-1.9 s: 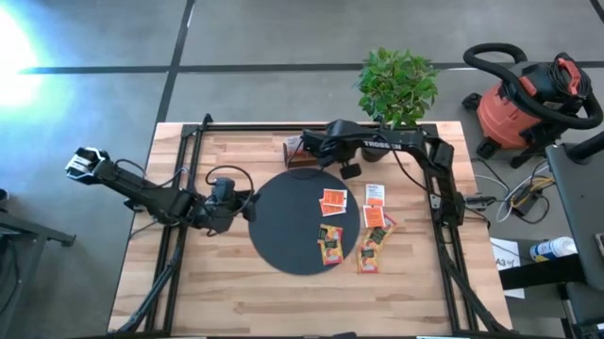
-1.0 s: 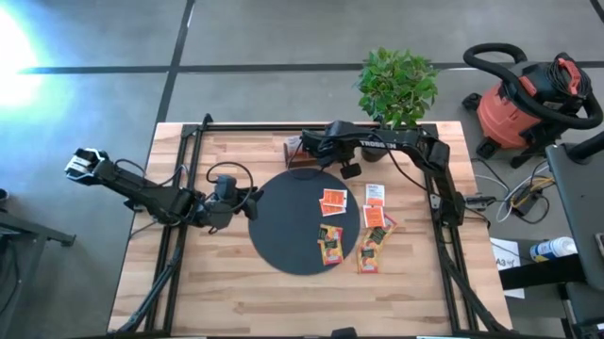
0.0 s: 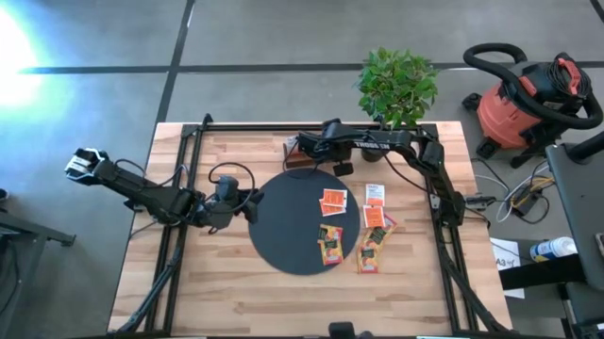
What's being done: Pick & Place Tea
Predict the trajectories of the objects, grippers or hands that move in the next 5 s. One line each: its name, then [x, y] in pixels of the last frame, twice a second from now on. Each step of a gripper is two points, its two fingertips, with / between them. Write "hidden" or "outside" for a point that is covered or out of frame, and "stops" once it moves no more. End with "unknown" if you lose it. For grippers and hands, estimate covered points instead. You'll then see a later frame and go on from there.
robot's left gripper: [259, 190]/[264, 193] [259, 190]/[264, 193] [259, 189]/[264, 193] [260, 189]/[266, 192] [290, 218]/[294, 223] [311, 237]/[314, 242] [311, 242]/[314, 245] [330, 258]/[333, 262] [334, 264]/[338, 268] [327, 252]/[332, 257] [325, 253]/[330, 258]
robot's right gripper: [341, 149]/[340, 145] [336, 134]/[337, 126] [348, 147]/[351, 140] [344, 197]/[342, 191] [353, 232]/[352, 228] [342, 241]/[343, 237] [345, 247]/[346, 243] [341, 245]/[342, 241] [345, 244]/[347, 240] [341, 241]/[343, 238] [336, 233]/[338, 230]

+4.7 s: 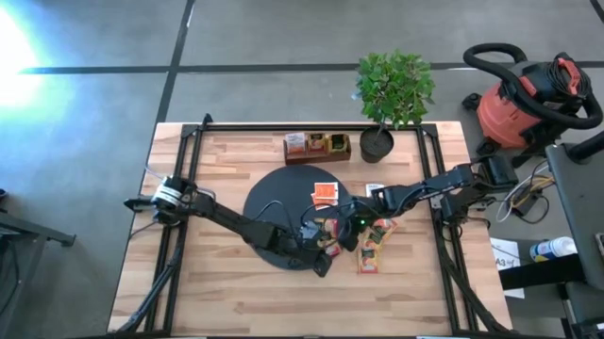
red and yellow tea packet: [330, 231] [329, 230] [328, 229] [327, 226] [327, 224] [327, 224] [327, 223] [326, 221] [325, 216] [320, 167] [314, 150]
red and yellow tea packet: [329, 245] [330, 245] [330, 245] [330, 243] [330, 241] [329, 242] [329, 242] [326, 239] [324, 227] [322, 219] [322, 219]
robot's left gripper: [326, 252]/[331, 256] [325, 254]/[330, 258] [324, 253]/[329, 257] [324, 251]/[329, 255] [325, 248]/[331, 252] [325, 249]/[330, 253] [325, 249]/[330, 253] [325, 244]/[330, 248] [323, 233]/[329, 238] [293, 202]/[300, 206] [272, 191]/[278, 193]
robot's right gripper: [338, 237]/[339, 234] [337, 234]/[339, 231] [334, 232]/[336, 229] [330, 232]/[333, 227] [333, 232]/[337, 227] [328, 232]/[333, 228] [329, 234]/[332, 229] [331, 232]/[331, 232] [335, 218]/[335, 218] [332, 166]/[332, 166] [318, 140]/[318, 140]

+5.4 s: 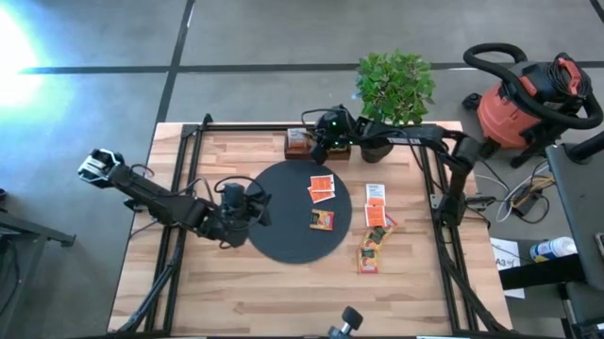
robot's left gripper: [266, 191]/[271, 193] [260, 191]/[266, 193] [260, 191]/[265, 193] [260, 191]/[265, 193] [278, 217]/[282, 220] [307, 231]/[311, 235] [312, 223]/[317, 228] stops
robot's right gripper: [313, 139]/[313, 139] [316, 139]/[316, 139] [318, 148]/[320, 145] [316, 136]/[321, 130] [327, 204]/[328, 200] [337, 227]/[339, 222] [337, 220]/[339, 216] [334, 215]/[338, 210] [330, 214]/[336, 210] [324, 213]/[329, 209] [326, 214]/[331, 209]

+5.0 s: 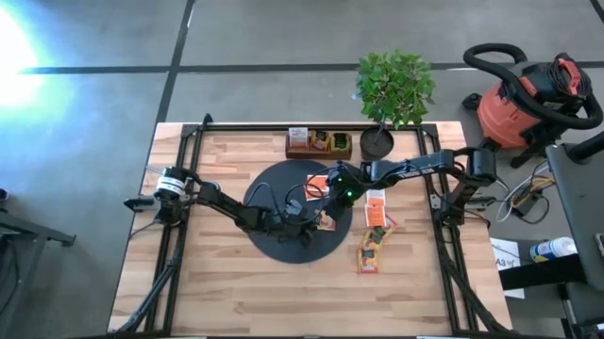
red and yellow tea packet: [324, 220] [324, 220] [324, 221] [324, 225] [323, 226] [322, 220] [322, 214] [324, 209] stops
robot's left gripper: [312, 223]/[316, 227] [312, 223]/[316, 227] [312, 223]/[317, 227] [312, 223]/[317, 227] [314, 221]/[318, 225] [313, 210]/[318, 214] [298, 196]/[303, 200] [307, 193]/[310, 198] [312, 189]/[315, 194] [316, 182]/[320, 183] [312, 193]/[316, 203]
robot's right gripper: [326, 214]/[331, 209] [333, 217]/[339, 212] [330, 218]/[336, 213] [328, 223]/[333, 218] [331, 224]/[331, 224] [331, 219]/[331, 219] [333, 207]/[333, 207] [334, 205]/[334, 205] [336, 206]/[336, 206] stops

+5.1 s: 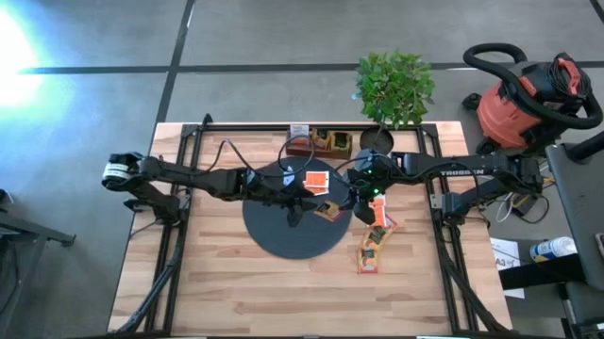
red and yellow tea packet: [328, 211] [329, 210] [328, 208] [327, 204] [323, 204] [315, 200] [314, 195] [313, 190] [311, 177] [309, 158] [313, 133]
robot's left gripper: [314, 195]/[317, 204] [321, 203]/[324, 213] [321, 207]/[324, 213] [324, 206]/[324, 206] [317, 208]/[317, 208] [307, 202]/[307, 202] [307, 199]/[307, 199] [307, 198]/[307, 198] [298, 186]/[300, 191] [275, 183]/[279, 187] [259, 179]/[262, 183]
robot's right gripper: [340, 209]/[340, 209] [339, 209]/[339, 209] [337, 206]/[337, 206] [337, 205]/[337, 205] [336, 205]/[337, 198] [321, 201]/[321, 190] [313, 200]/[312, 190] [313, 193]/[313, 192] [315, 188]/[315, 187] [317, 167]/[317, 167] [315, 135]/[315, 135]

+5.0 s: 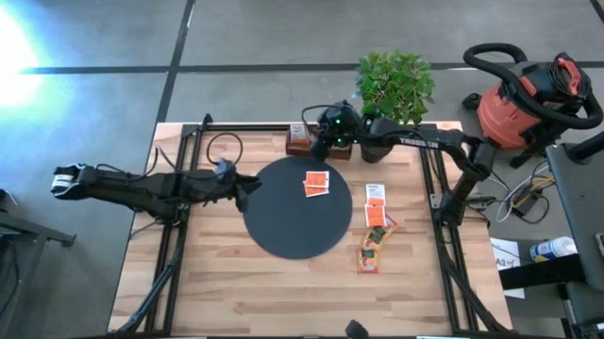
robot's left gripper: [259, 179]/[262, 183] [257, 178]/[260, 181] [256, 175]/[259, 178] [255, 173]/[258, 176] [254, 173]/[258, 176] [255, 173]/[258, 176] [257, 177]/[261, 180] [272, 189]/[275, 193] [283, 197]/[286, 202] [287, 206]/[289, 211] [301, 191]/[303, 196]
robot's right gripper: [315, 135]/[315, 135] [315, 138]/[315, 138] [318, 137]/[318, 137] [318, 138]/[318, 138] [319, 138]/[319, 138] [321, 139]/[324, 134] [309, 153]/[310, 148] [323, 208]/[324, 204] [350, 222]/[352, 218] [376, 252]/[379, 249] [347, 208]/[351, 207]

